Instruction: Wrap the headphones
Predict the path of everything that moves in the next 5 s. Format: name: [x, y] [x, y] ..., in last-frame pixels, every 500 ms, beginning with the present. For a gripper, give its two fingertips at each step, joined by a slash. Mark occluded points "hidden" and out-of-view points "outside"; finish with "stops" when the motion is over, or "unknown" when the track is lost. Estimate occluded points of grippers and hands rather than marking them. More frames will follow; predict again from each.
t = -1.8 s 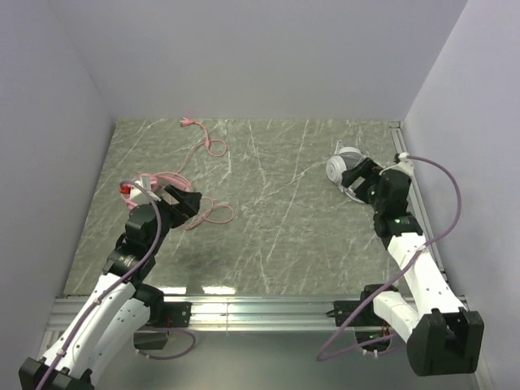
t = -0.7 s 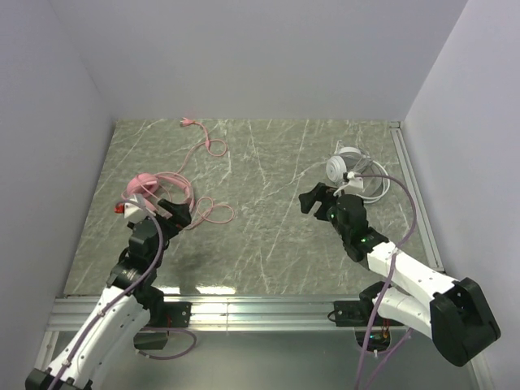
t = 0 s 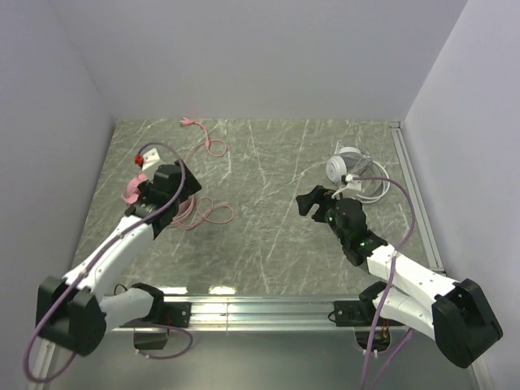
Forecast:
pink wired headphones: [159, 196] [159, 196] [161, 196] [176, 194] [220, 189] [238, 200] [230, 206] [233, 206] [234, 207] [234, 208] [239, 212]
left gripper: [187, 167]/[201, 188] [210, 174]/[214, 193] [208, 185]/[211, 197] [212, 190]/[217, 196] [248, 181]/[252, 184] [267, 187]/[267, 190] [253, 190]/[253, 193] [255, 192]/[255, 194] [257, 191]/[256, 194] [258, 191]/[257, 194] [262, 196]/[261, 198]
right gripper: [297, 200]/[314, 218] [297, 201]/[314, 218] [297, 201]/[314, 219] [298, 201]/[314, 219] [300, 201]/[314, 219] [306, 197]/[319, 217] [293, 200]/[309, 219] [262, 207]/[283, 224] [255, 206]/[276, 224] [253, 200]/[266, 212] [257, 203]/[256, 213]

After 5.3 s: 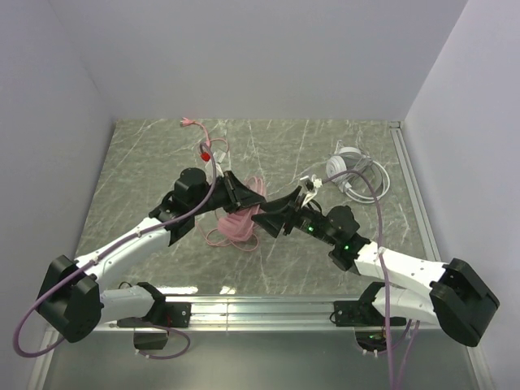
pink wired headphones: [242, 214] [238, 213] [238, 209] [244, 210] [257, 212] [281, 213] [306, 213] [321, 203] [320, 199] [314, 197] [297, 203]
left gripper: [265, 198]/[264, 202] [261, 198]/[261, 201] [261, 192]/[260, 195] [266, 193]/[266, 196] [252, 184]/[262, 195] [213, 160]/[248, 189] [203, 163]/[234, 192] [211, 174]/[231, 204] [223, 170]/[242, 197] [267, 140]/[283, 168] [237, 149]/[257, 178]
right gripper: [259, 206]/[253, 218] [263, 211]/[253, 224] [263, 213]/[251, 225] [262, 212]/[245, 226] [263, 213]/[249, 222] [263, 223]/[260, 227] [283, 215]/[279, 218] [297, 200]/[294, 203] [296, 198]/[293, 201] [290, 198]/[288, 202] [266, 205]/[269, 214]

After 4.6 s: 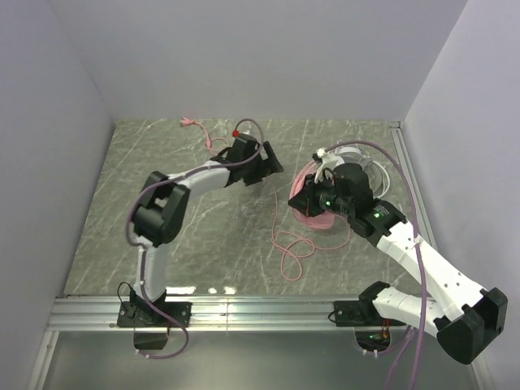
pink wired headphones: [314, 197] [293, 204] [272, 210] [254, 218] [247, 223] [248, 224] [248, 224] [248, 224] [249, 222] stops
left gripper: [267, 141]/[284, 171] [230, 151]/[250, 179] [192, 161]/[217, 188] [172, 168]/[198, 194] [180, 172]/[205, 199] [189, 183]/[213, 210] [209, 191]/[225, 219] [214, 202]/[224, 227] [218, 219]/[222, 231] [216, 223]/[217, 228] [214, 220]/[215, 226]
right gripper: [291, 199]/[288, 202] [260, 206]/[265, 217] [229, 213]/[242, 231] [209, 219]/[227, 243] [227, 214]/[243, 238] [280, 194]/[287, 213] [296, 196]/[303, 215] [296, 196]/[303, 215] [295, 196]/[303, 215] [290, 198]/[298, 217] [277, 205]/[286, 221]

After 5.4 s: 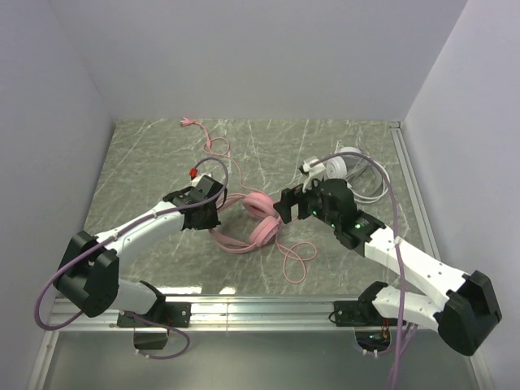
pink wired headphones: [249, 221] [251, 222] [252, 223] [252, 223] [251, 223] [251, 224] [252, 225] [252, 225] [252, 226] [248, 211] [232, 185]
left gripper: [217, 219]/[219, 225] [219, 220]/[221, 226] [222, 221]/[223, 227] [222, 220]/[223, 227] [222, 216]/[223, 226] [224, 213]/[224, 225] [226, 214]/[227, 226] [226, 218]/[227, 228] [222, 224]/[224, 231] [214, 215]/[216, 220] [195, 194]/[195, 199]
right gripper: [275, 205]/[286, 223] [268, 197]/[280, 223] [255, 200]/[271, 225] [260, 198]/[274, 221] [262, 196]/[275, 221] [262, 196]/[275, 221] [262, 196]/[275, 221] [265, 198]/[277, 221] [269, 202]/[281, 222] [283, 196]/[292, 217] [289, 190]/[297, 214]

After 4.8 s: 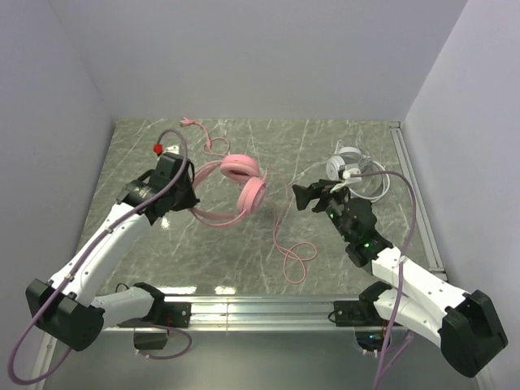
pink wired headphones: [233, 188] [230, 178] [232, 181] [240, 184] [247, 189] [251, 190] [251, 189] [252, 188] [253, 188] [256, 195] [264, 192]
left gripper: [197, 197]/[197, 202] [190, 188]/[191, 192] [192, 187]/[193, 191] [200, 187]/[200, 191] [211, 188]/[211, 192] [219, 188]/[219, 192] [221, 188]/[221, 191] [222, 188]/[222, 192] [225, 189]/[225, 192] [228, 194]/[228, 197] [239, 191]/[239, 194]
right gripper: [293, 186]/[300, 210] [279, 199]/[292, 222] [274, 193]/[285, 214] [277, 192]/[283, 209] [283, 183]/[290, 204] [288, 180]/[293, 203] [290, 178]/[293, 205] [291, 176]/[293, 204] [291, 177]/[293, 203] [289, 174]/[291, 195] [277, 173]/[284, 189]

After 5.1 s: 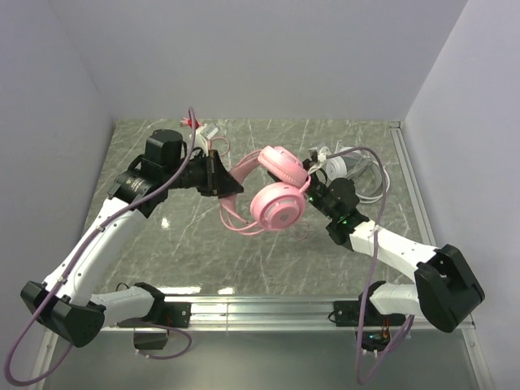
pink wired headphones: [267, 189] [272, 145] [253, 119] [247, 124] [250, 142] [256, 159] [258, 176] [260, 194] [259, 192] [249, 165] [234, 149]
left gripper: [243, 188]/[243, 192] [242, 155]/[242, 159] [225, 135]/[225, 139] [212, 136]/[212, 142] [215, 145]/[216, 150] [224, 161]/[226, 165] [225, 172]/[228, 175] [227, 183]/[230, 185] [225, 183]/[228, 185] [218, 168]/[221, 172] [201, 153]/[203, 157]
right gripper: [272, 174]/[281, 188] [255, 186]/[259, 192] [243, 201]/[245, 205] [232, 215]/[234, 217] [244, 225]/[246, 228] [252, 229]/[254, 232] [262, 222]/[264, 226] [272, 216]/[274, 220] [277, 212]/[279, 216] [278, 209]/[280, 213] [266, 219]/[268, 222]

